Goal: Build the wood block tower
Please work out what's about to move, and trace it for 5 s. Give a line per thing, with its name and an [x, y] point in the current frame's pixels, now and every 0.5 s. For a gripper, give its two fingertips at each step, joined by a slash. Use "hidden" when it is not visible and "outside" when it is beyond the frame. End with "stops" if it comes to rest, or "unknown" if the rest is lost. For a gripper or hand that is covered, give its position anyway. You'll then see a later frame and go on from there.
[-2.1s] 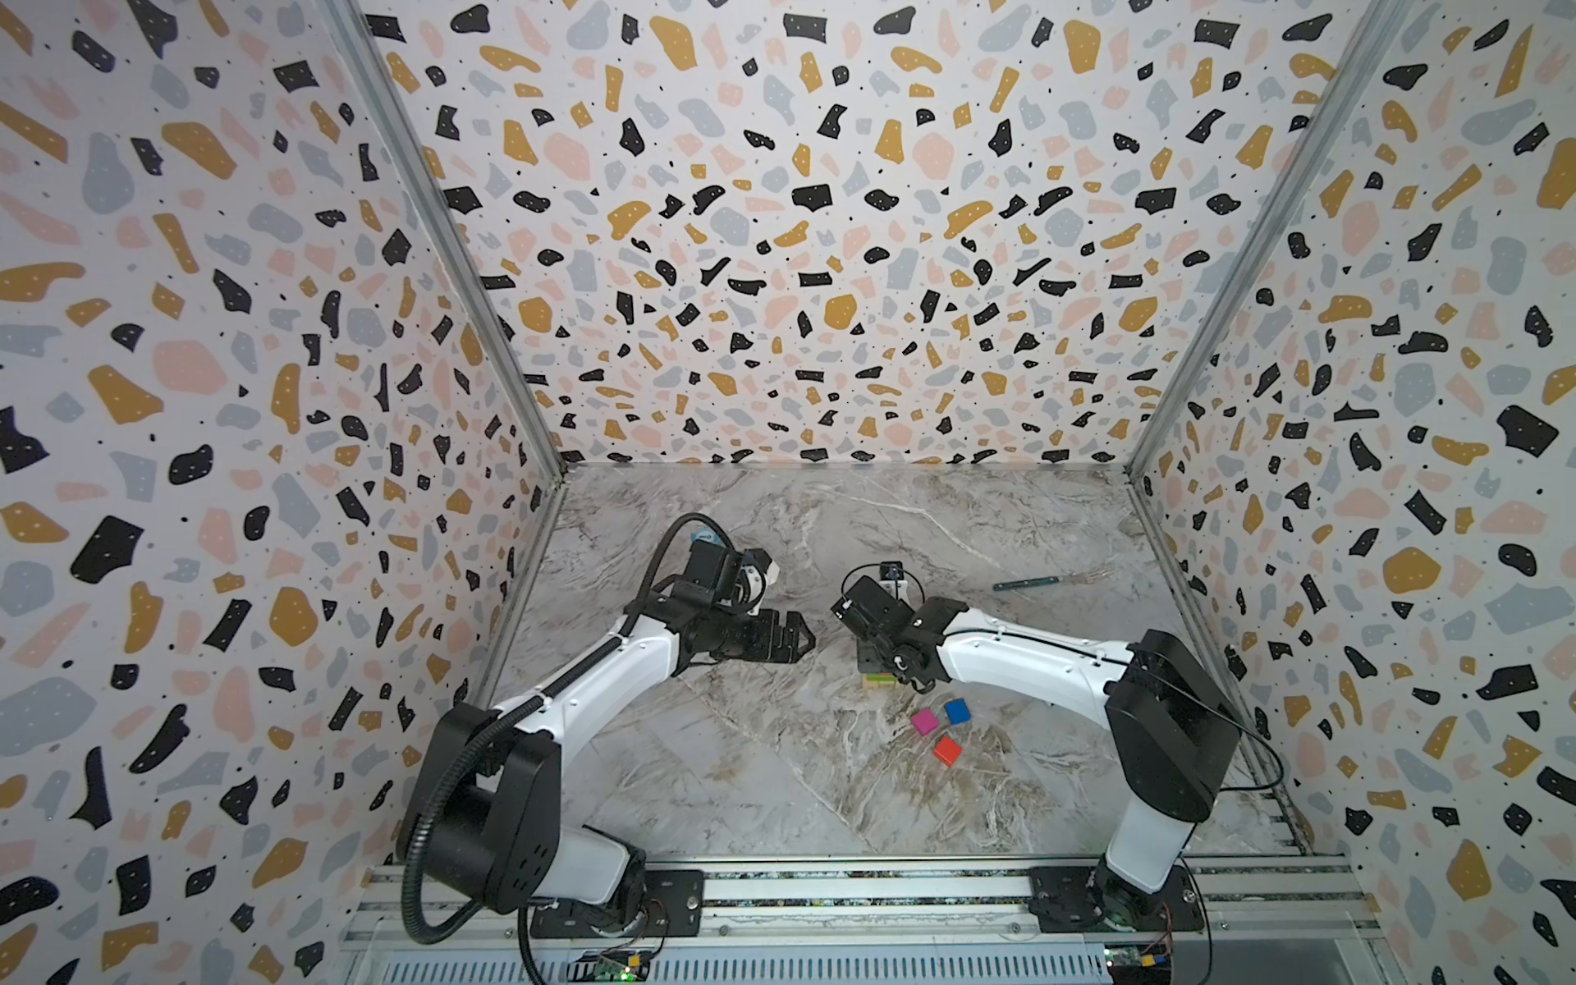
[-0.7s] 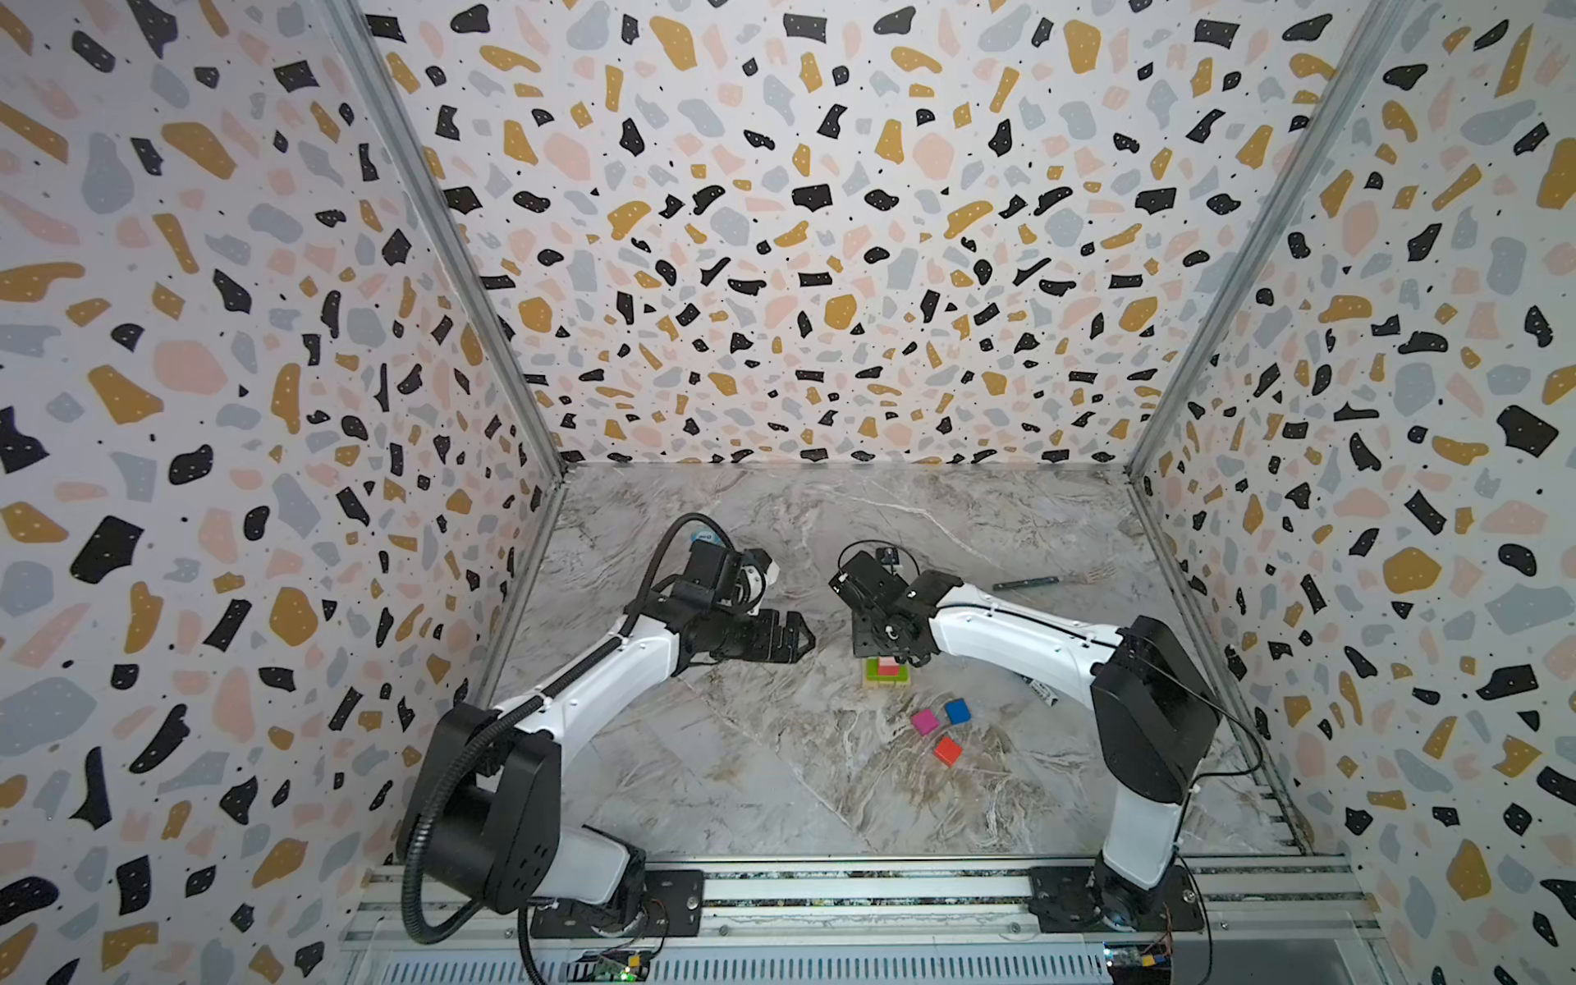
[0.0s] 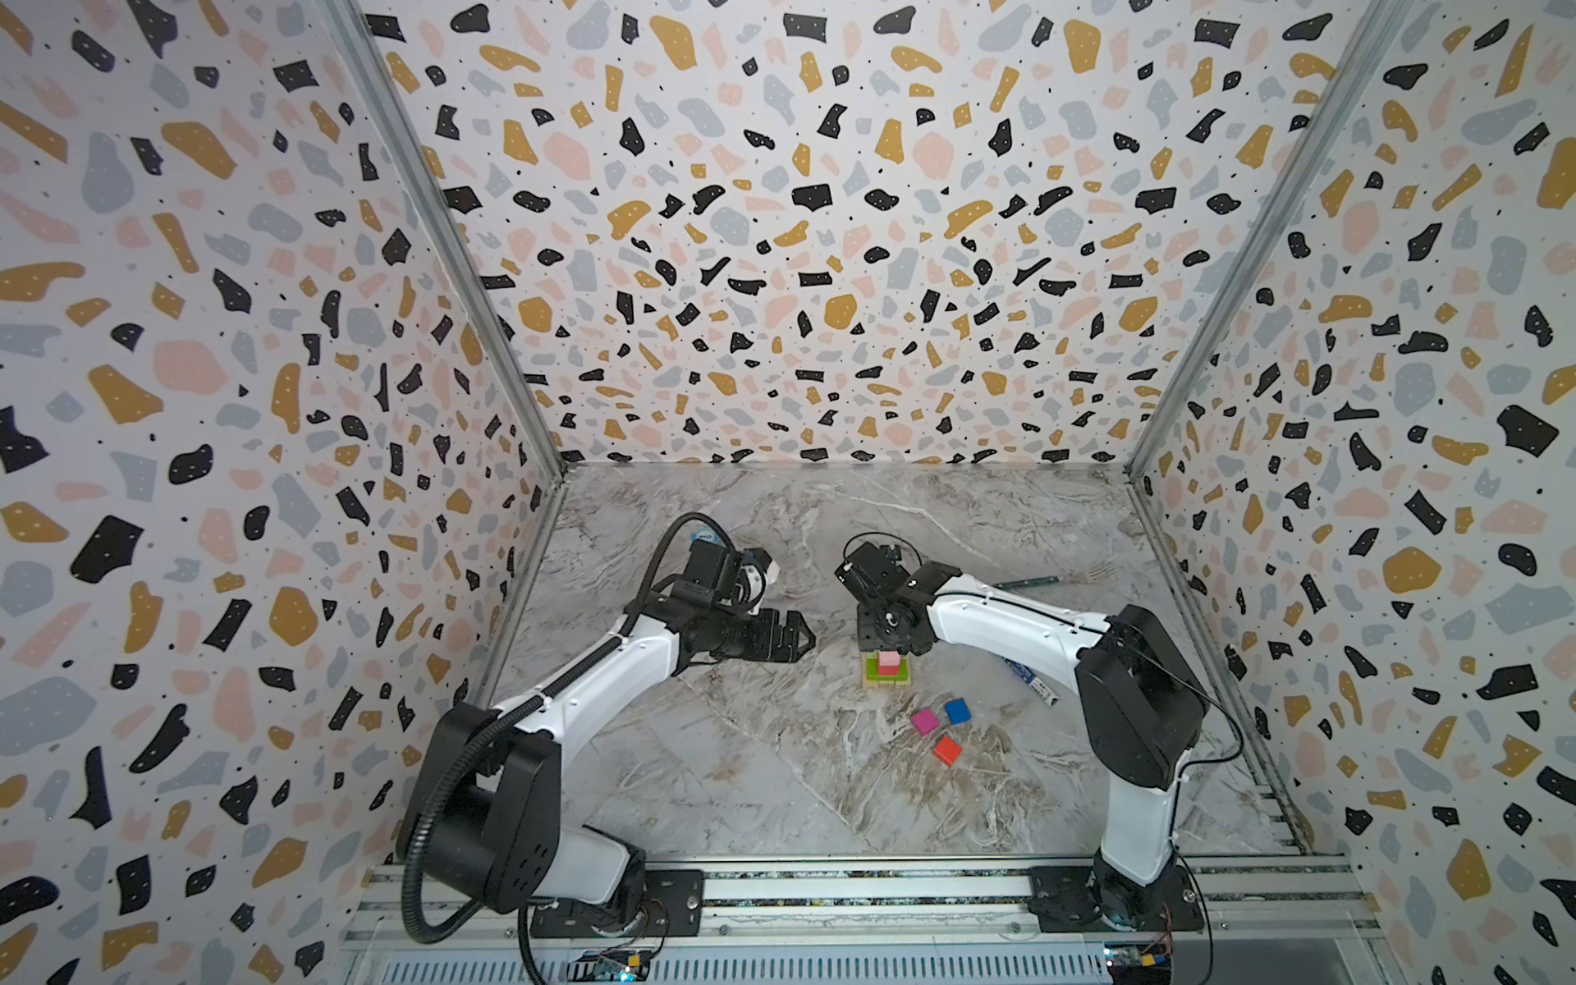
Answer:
right gripper: [872, 643]/[901, 643] [874, 640]/[899, 640] [874, 640]/[899, 640] [874, 640]/[899, 640] [873, 640]/[900, 640] [881, 643]/[913, 642] [903, 649]/[943, 646] [926, 655]/[973, 650] [950, 702]/[996, 697] [949, 717]/[990, 711] [946, 718]/[978, 708]

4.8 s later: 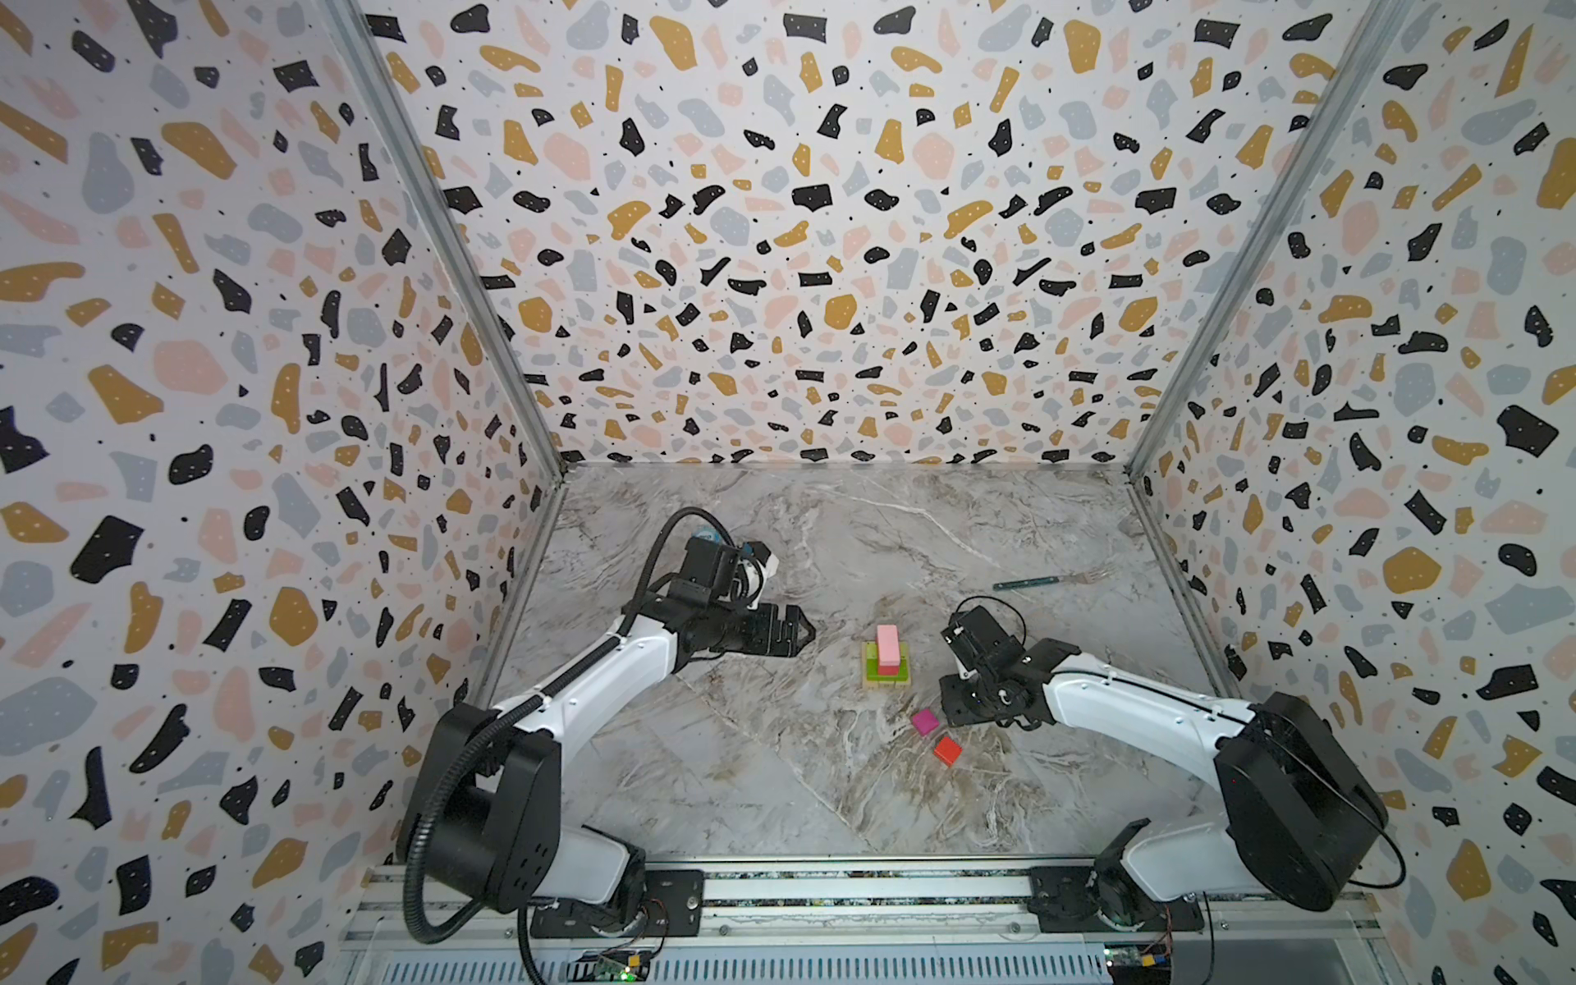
right gripper: [946, 717]/[982, 709] [946, 719]/[970, 707] [946, 719]/[970, 707] [950, 709]/[975, 699] [931, 664]/[956, 661] [904, 651]/[928, 649] [887, 644]/[911, 642] [875, 640]/[900, 638] stops

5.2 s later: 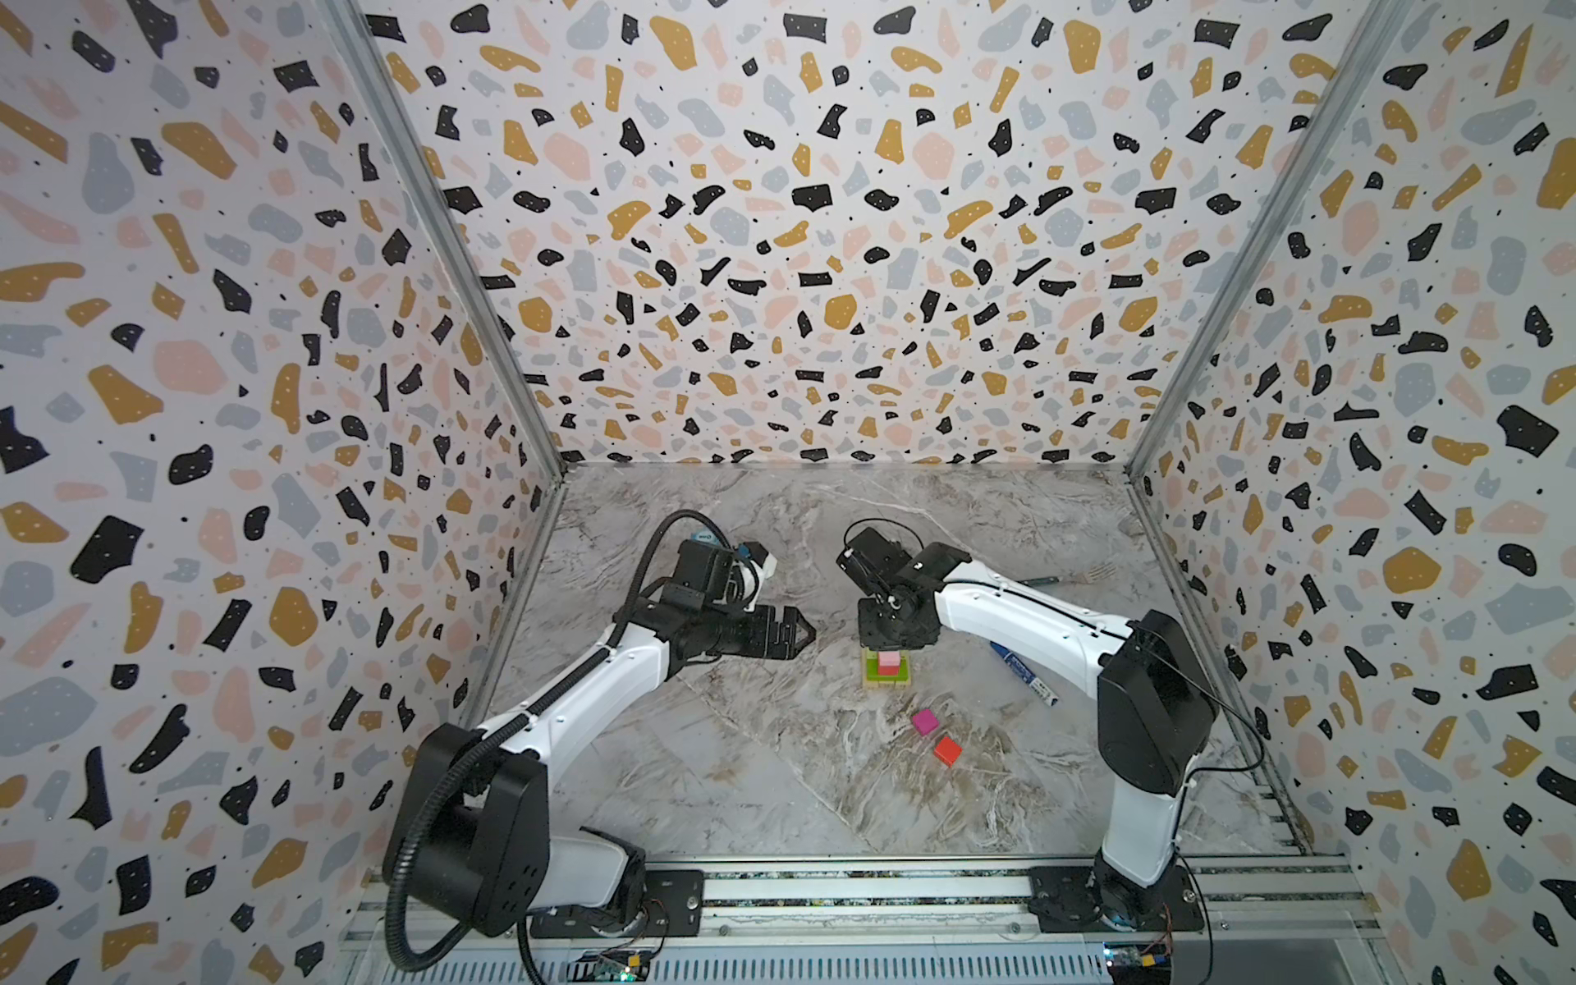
right gripper: [874, 640]/[899, 640] [874, 640]/[899, 640] [871, 641]/[904, 640] [867, 641]/[911, 638] [886, 651]/[932, 646] [925, 695]/[969, 684] [945, 746]/[986, 729] [939, 766]/[978, 746] [935, 768]/[968, 748] stops

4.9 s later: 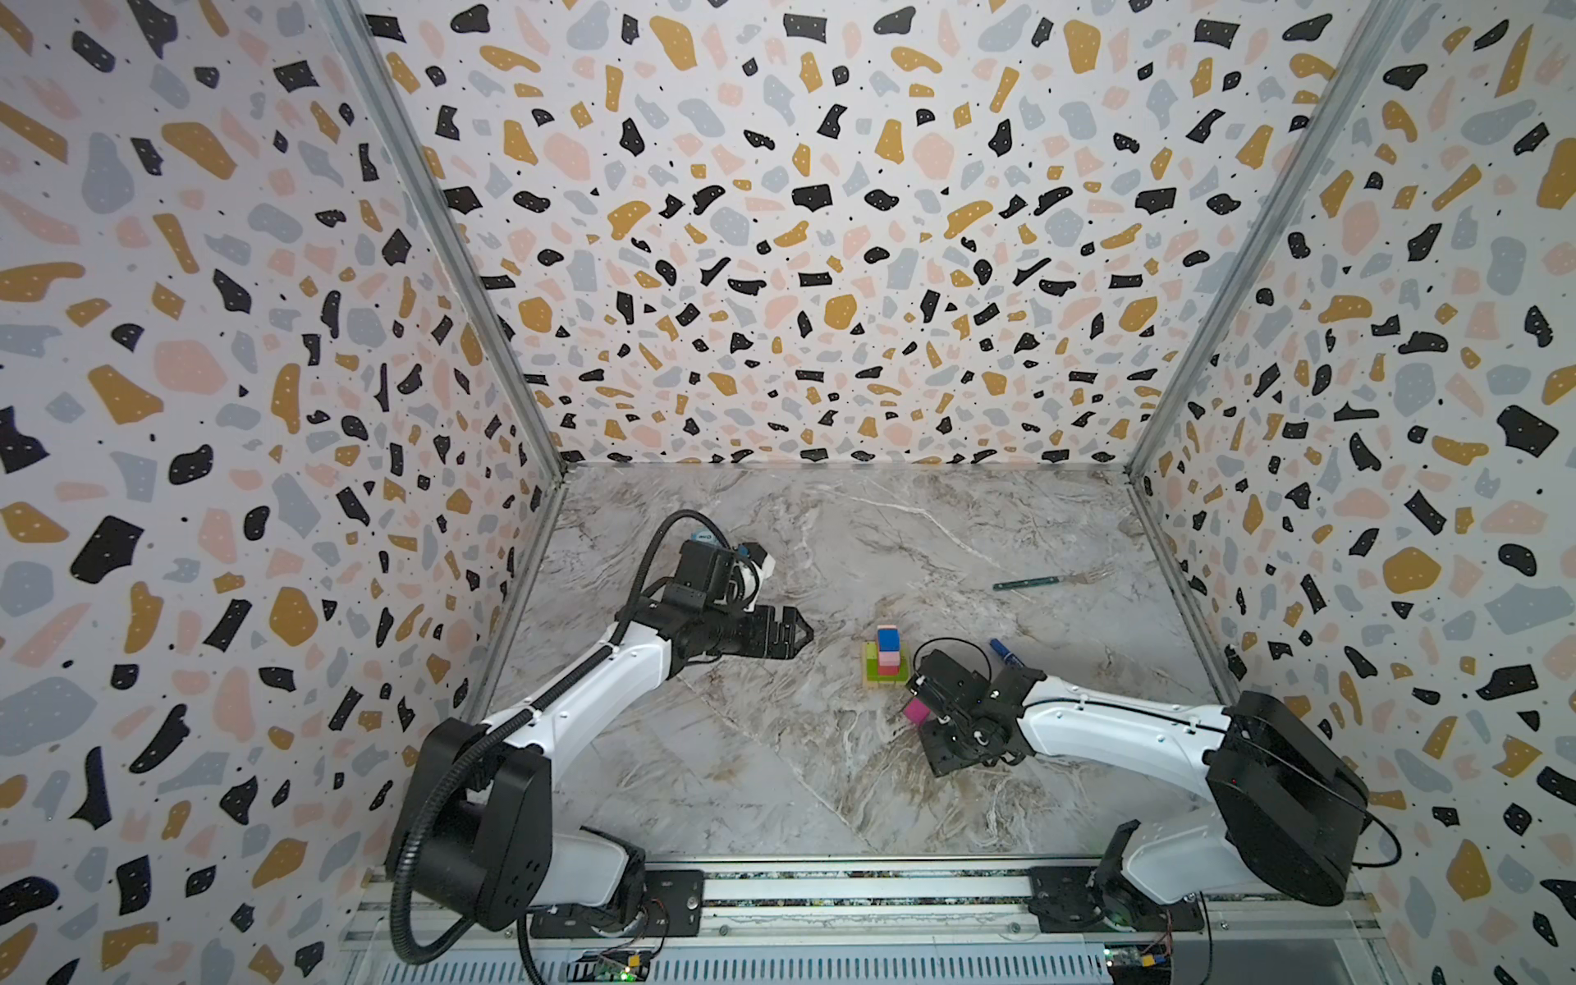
right gripper: [936, 766]/[965, 746] [932, 747]/[961, 732] [934, 749]/[960, 732] [936, 749]/[960, 734] [938, 749]/[960, 734] [938, 749]/[960, 734] [938, 746]/[960, 731] [936, 746]/[960, 731] [936, 746]/[960, 731] [934, 736]/[958, 723] [924, 698]/[948, 691]

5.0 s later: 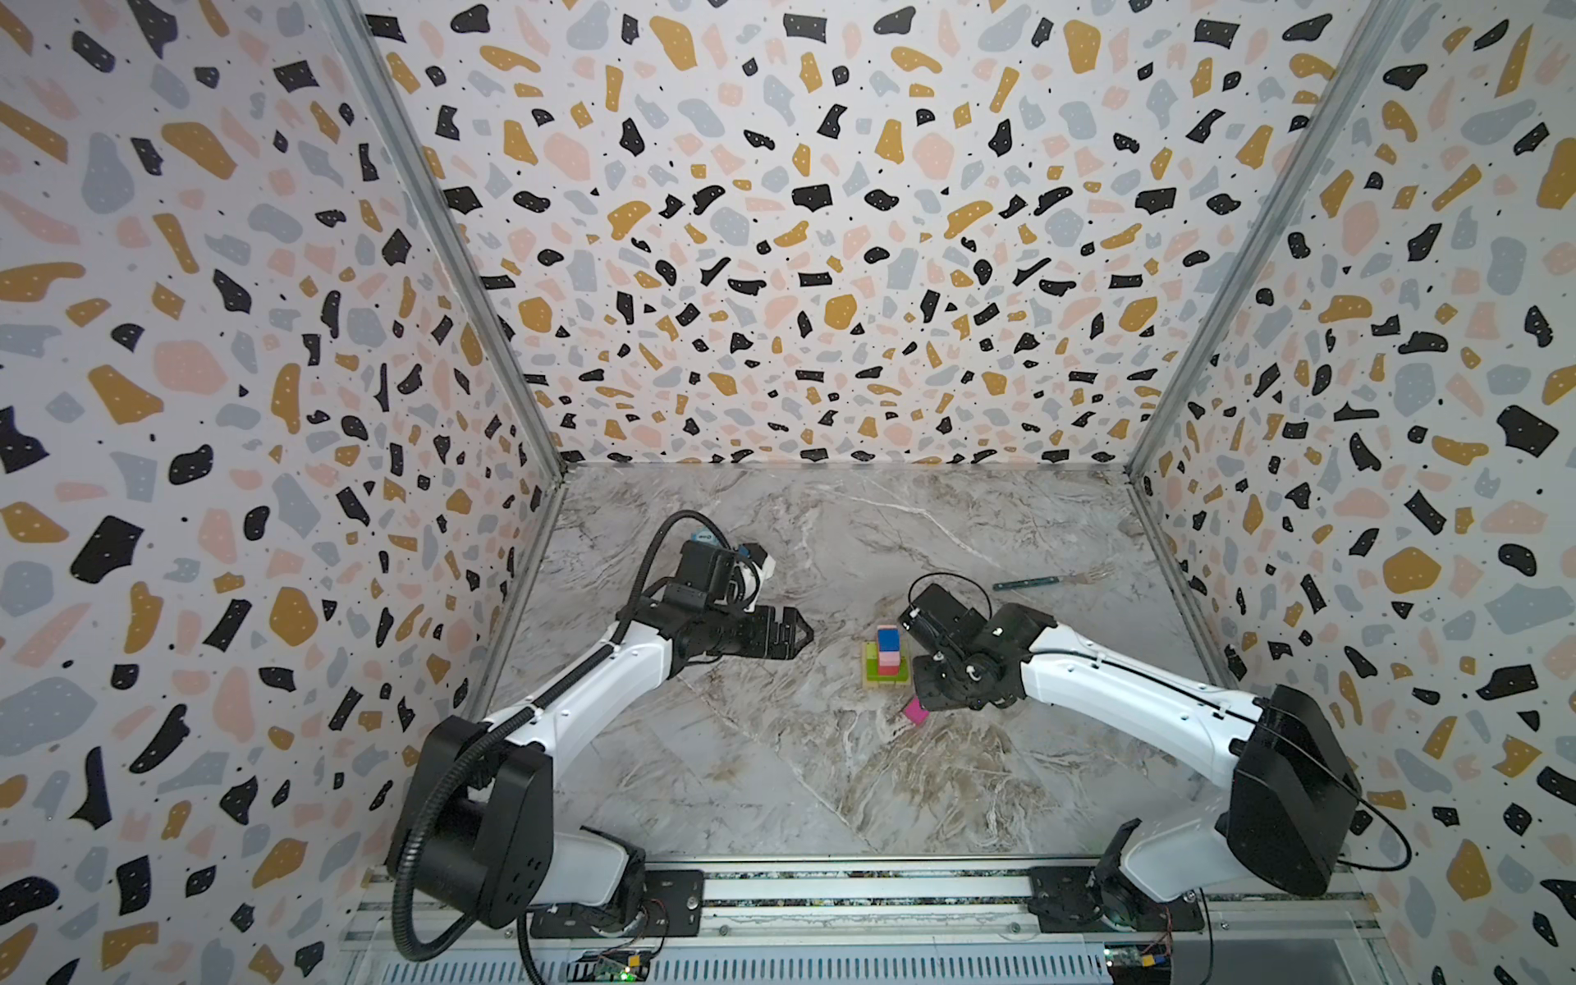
right gripper: [926, 702]/[950, 694] [896, 652]/[921, 648] [878, 635]/[903, 633] [872, 633]/[896, 631] [873, 634]/[898, 632] [874, 636]/[900, 633] [871, 637]/[909, 635] [891, 641]/[937, 638] [921, 693]/[966, 693] [929, 726]/[971, 735] [909, 713]/[949, 728]

